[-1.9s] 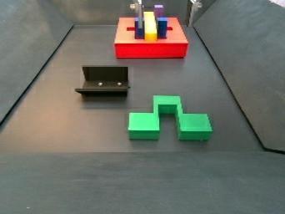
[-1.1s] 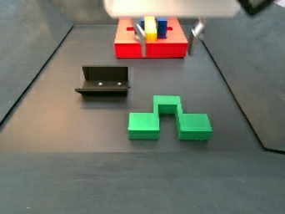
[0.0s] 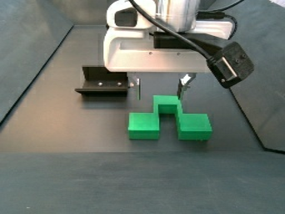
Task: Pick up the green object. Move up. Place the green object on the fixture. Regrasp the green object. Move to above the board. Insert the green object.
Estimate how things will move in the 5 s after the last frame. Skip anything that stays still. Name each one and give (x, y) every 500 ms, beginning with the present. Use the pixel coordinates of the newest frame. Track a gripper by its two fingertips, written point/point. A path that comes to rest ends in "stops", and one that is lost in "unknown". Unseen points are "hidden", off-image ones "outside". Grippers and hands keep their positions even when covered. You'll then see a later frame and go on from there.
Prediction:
green arch-shaped block: (169, 120) (169, 120) (169, 120) (168, 119) (168, 119) (166, 117) (165, 113) (165, 107) (166, 101) (165, 99) (152, 88)
gripper: (138, 96)/(176, 97) (145, 99)/(181, 97) (145, 104)/(180, 103) (144, 108)/(179, 108) (155, 106)/(171, 106) (153, 104)/(168, 104) (150, 102)/(166, 103) (152, 103)/(167, 103) (153, 87)/(169, 88) (152, 86)/(169, 87) (147, 78)/(164, 79)

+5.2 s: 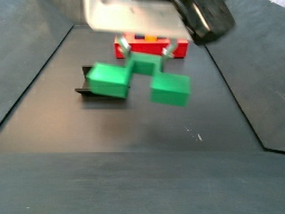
green arch-shaped block: (140, 80) (115, 82) (95, 73) (86, 63) (80, 54) (74, 47) (75, 39) (80, 37) (86, 47) (88, 57) (91, 65)
gripper: (135, 66)/(153, 69) (116, 64)/(134, 69) (100, 56)/(116, 63) (91, 47)/(107, 52) (82, 40)/(99, 44) (74, 36)/(90, 41) (68, 24)/(86, 27) (73, 15)/(90, 13) (76, 26)/(93, 26) (80, 37)/(97, 38) (83, 49)/(98, 49)

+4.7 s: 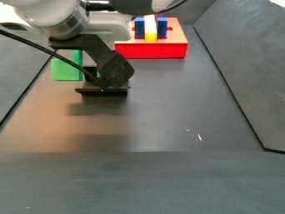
green arch-shaped block: (89, 63) (92, 66) (94, 70) (97, 73) stops
gripper: (81, 43)/(96, 44) (87, 54)/(101, 54) (83, 55)/(109, 56) (77, 47)/(110, 48) (76, 24)/(111, 25) (71, 17)/(106, 22) (62, 22)/(99, 27) (64, 28)/(99, 29) (59, 22)/(94, 24) (72, 38)/(105, 37) (79, 47)/(111, 41)

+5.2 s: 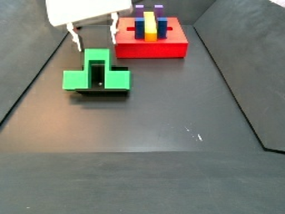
green arch-shaped block: (97, 73) (97, 73) (95, 73) (95, 72) (95, 71) (94, 71) (93, 71) (85, 38) (76, 2) hidden hidden
gripper: (82, 52)/(113, 46) (80, 61)/(111, 57) (78, 65)/(109, 62) (80, 66)/(111, 63) (88, 62)/(102, 61) (87, 62)/(101, 61) (86, 62)/(100, 61) (78, 28)/(94, 26) outside outside outside

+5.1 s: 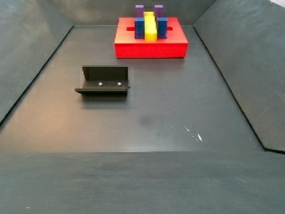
green arch-shaped block: hidden hidden hidden hidden (149, 2) (151, 6) (152, 9) (151, 9) (150, 11) (149, 14) (149, 16)
gripper: outside outside outside outside outside outside outside outside outside outside (142, 6)/(153, 6)

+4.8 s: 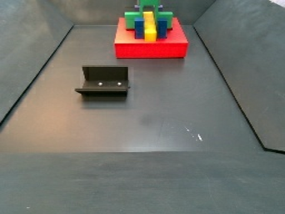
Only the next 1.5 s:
green arch-shaped block: (149, 16) (149, 17) (150, 19) (150, 24)
gripper: (142, 4)/(153, 4) (142, 7)/(153, 7) (145, 9)/(155, 10) (142, 20)/(153, 20)

